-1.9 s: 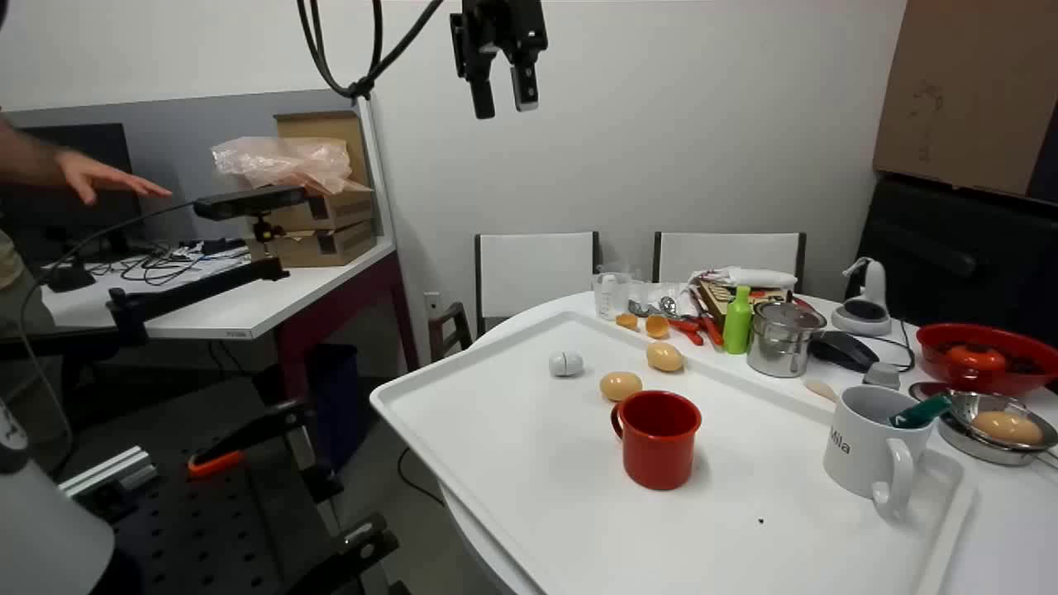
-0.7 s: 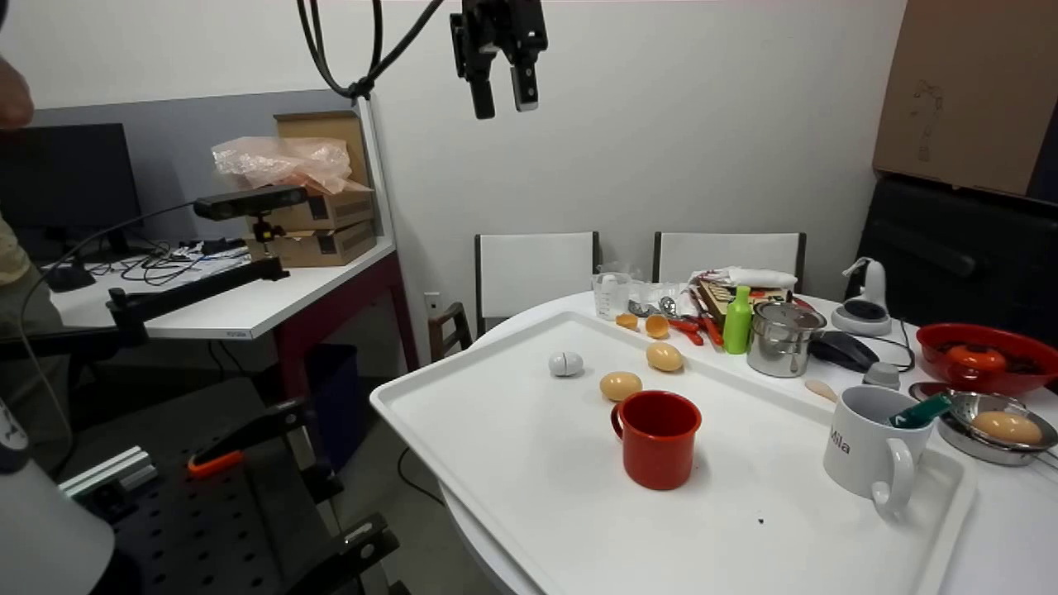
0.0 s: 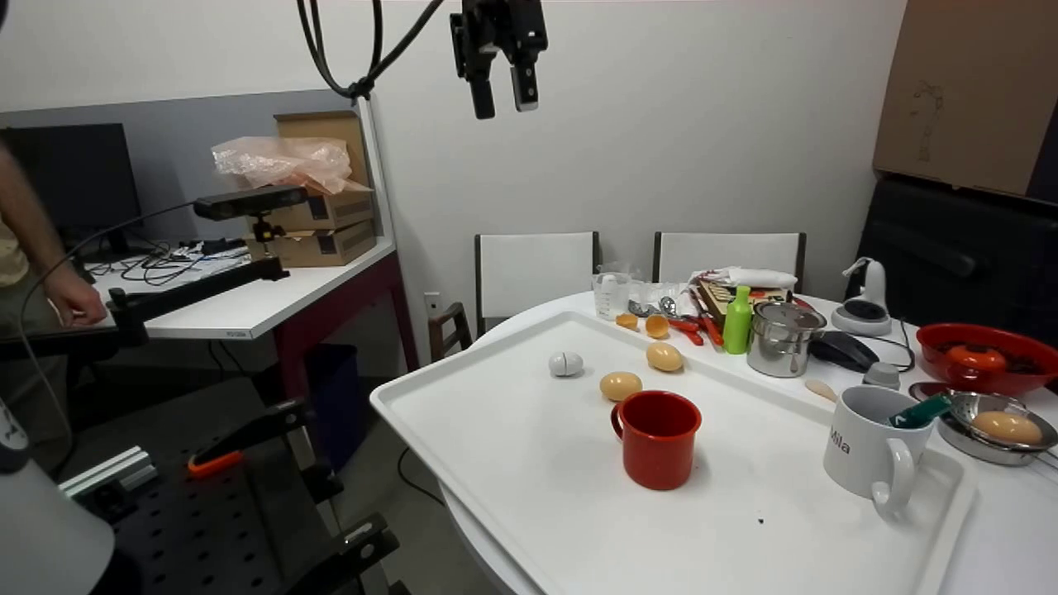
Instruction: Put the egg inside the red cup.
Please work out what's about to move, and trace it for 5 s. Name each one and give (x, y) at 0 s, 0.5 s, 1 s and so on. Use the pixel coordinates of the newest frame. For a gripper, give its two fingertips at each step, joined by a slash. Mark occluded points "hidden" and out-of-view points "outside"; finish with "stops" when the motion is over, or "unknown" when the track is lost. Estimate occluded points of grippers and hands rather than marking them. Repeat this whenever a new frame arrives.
gripper: (531, 112)/(491, 120) (531, 112)/(491, 120) (531, 112)/(491, 120) (558, 158)/(518, 159) (612, 199)/(570, 197) (621, 211)/(579, 207) (625, 262)/(586, 251) (609, 316)/(579, 298) (600, 329)/(573, 311) (598, 338)/(573, 319) (580, 357)/(561, 337)

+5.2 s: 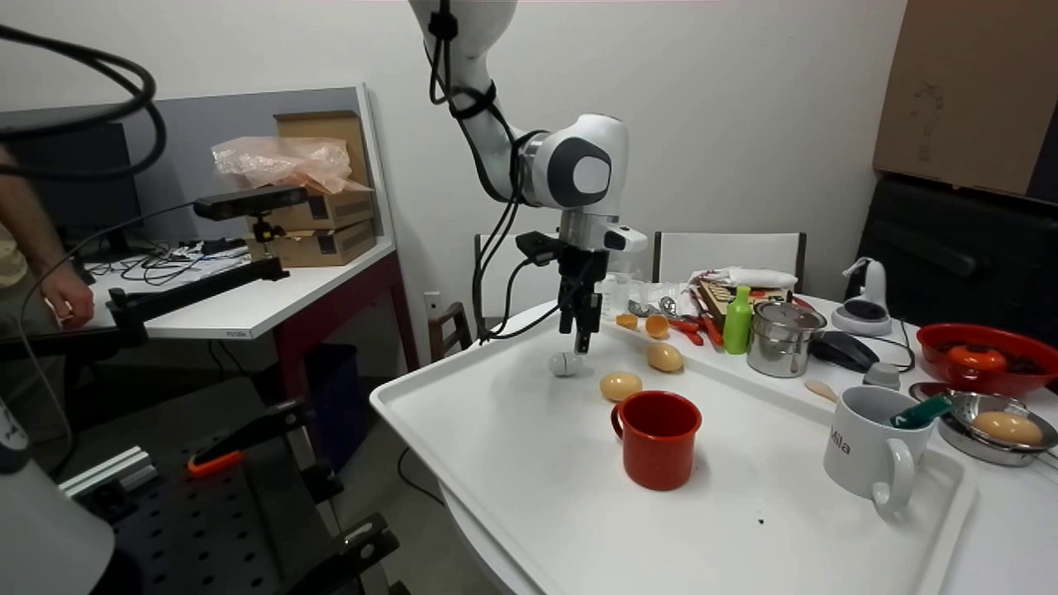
white egg: (565, 364) (565, 364) (565, 364) (569, 360) (588, 347) (613, 331) (627, 338) (638, 353) (647, 359) (649, 363) (656, 388)
gripper: (581, 354)/(566, 334) (584, 364)/(574, 344) (571, 378)/(565, 356) (573, 374)/(570, 362) (579, 368)/(576, 356) (619, 344)/(617, 333) (638, 358)/(641, 347) (642, 373)/(652, 362) (655, 382)/(669, 371) (653, 381)/(666, 371) (664, 394)/(675, 383)

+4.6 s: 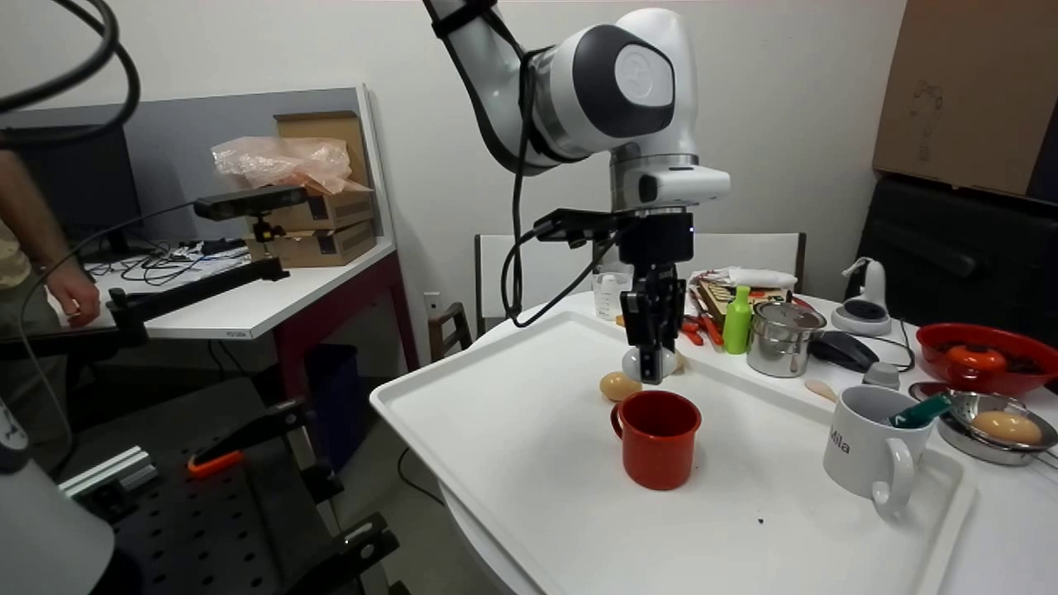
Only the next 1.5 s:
white egg: (650, 364) (657, 394) (665, 425) (660, 439)
gripper: (655, 383)/(667, 373) (667, 395)/(677, 384) (687, 389)/(694, 374) (657, 376)/(664, 357)

